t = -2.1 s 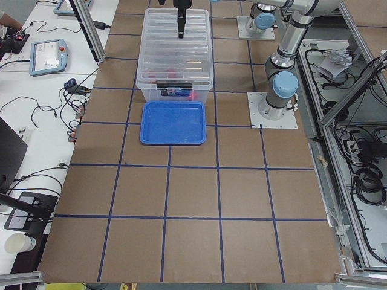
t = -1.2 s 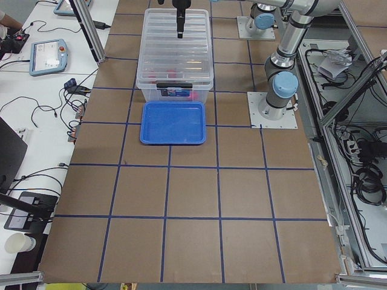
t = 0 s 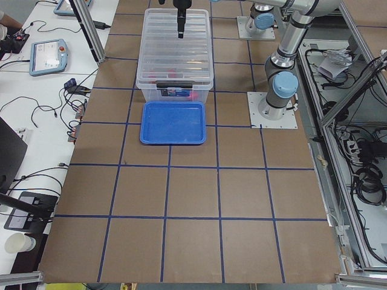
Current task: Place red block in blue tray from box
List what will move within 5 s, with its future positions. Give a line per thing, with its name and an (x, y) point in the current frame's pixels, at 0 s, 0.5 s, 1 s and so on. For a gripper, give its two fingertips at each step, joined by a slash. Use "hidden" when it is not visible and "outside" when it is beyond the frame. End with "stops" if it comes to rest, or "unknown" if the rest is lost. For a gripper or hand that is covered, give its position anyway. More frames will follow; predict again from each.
clear plastic box lid: (175, 45) (175, 45) (175, 45) (175, 43) (176, 39) (176, 35) (176, 31) (176, 27) (177, 23) stops
robot's left gripper: (181, 39)/(181, 27) (181, 39)/(181, 27) (180, 38)/(181, 26) (180, 38)/(181, 26) (181, 38)/(181, 26) (181, 38)/(181, 26) (180, 40)/(181, 28) (177, 47)/(177, 35) (176, 61)/(174, 49) (178, 74)/(175, 62) (178, 80)/(175, 69)
robot's right gripper: (177, 5)/outside (176, 13)/(178, 4) (176, 14)/(178, 6) (175, 12)/(177, 4) (174, 10)/(176, 2) (174, 6)/outside (173, 2)/outside outside outside outside outside

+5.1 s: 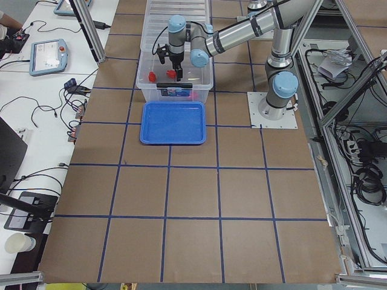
red block: hidden hidden hidden hidden (175, 83) (175, 77) (174, 77) (173, 89) (172, 103) (174, 118) (176, 123)
robot's left gripper: (178, 81)/(175, 70) (178, 85)/(174, 74) (177, 91)/(173, 80) (176, 93)/(173, 84) (175, 89)/(173, 85) (174, 83)/(172, 78) (173, 72)/(172, 67) (169, 82)/(168, 77) (171, 110)/(170, 104) (173, 125)/(172, 119) (175, 128)/(175, 122)

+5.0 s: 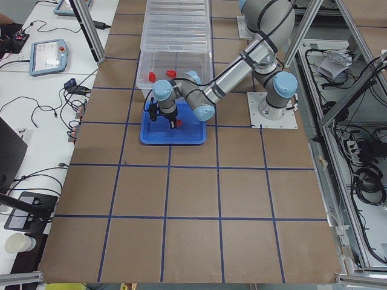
clear plastic box lid: (177, 21) (177, 21) (177, 21) (177, 21) (177, 21) (177, 21) (176, 26) (176, 32) (176, 37) (176, 40) (175, 43)
robot's left gripper: (175, 128)/(175, 122) (169, 123)/(169, 112) (166, 109)/(166, 95) (167, 85)/(167, 71) (172, 64)/(172, 52) (179, 55)/(178, 43) (179, 56)/(178, 44) (181, 52)/(180, 40) (182, 56)/(183, 44) (180, 50)/(181, 39) (177, 48)/(179, 36)
robot's right gripper: outside outside outside outside outside outside outside (175, 2)/outside (174, 7)/outside (174, 10)/(176, 2) (174, 11)/(176, 2)

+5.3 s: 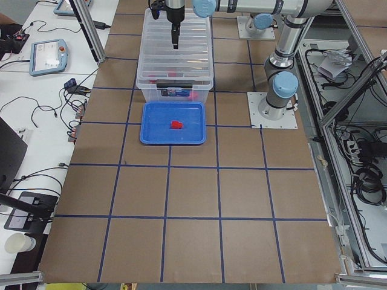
robot's right gripper: (174, 11)/(176, 3) (173, 11)/(176, 3) (169, 1)/outside outside outside outside outside outside outside stops

